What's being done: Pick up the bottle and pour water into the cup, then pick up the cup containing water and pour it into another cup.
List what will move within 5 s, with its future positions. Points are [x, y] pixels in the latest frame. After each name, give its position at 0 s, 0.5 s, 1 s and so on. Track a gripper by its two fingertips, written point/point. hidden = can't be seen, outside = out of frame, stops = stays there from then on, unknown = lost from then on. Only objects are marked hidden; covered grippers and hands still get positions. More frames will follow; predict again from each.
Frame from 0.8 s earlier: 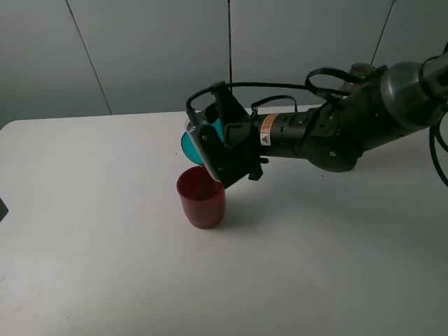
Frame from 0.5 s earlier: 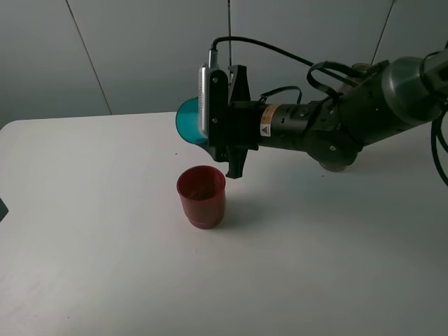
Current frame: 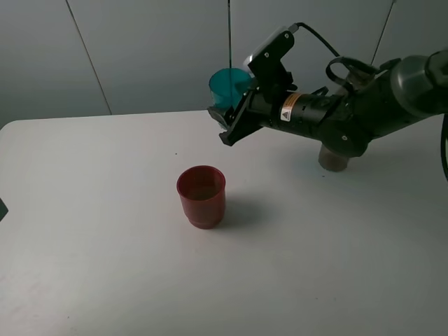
teal translucent cup: [231, 97] [242, 126] [244, 134] [247, 143] [248, 147] stops
black robot gripper: [209, 110]/[243, 94] [221, 132]/[254, 124] [222, 140]/[255, 132] [223, 148]/[256, 140] [233, 153]/[264, 145] [252, 154]/[278, 148] [271, 155]/[293, 150] outside outside outside outside

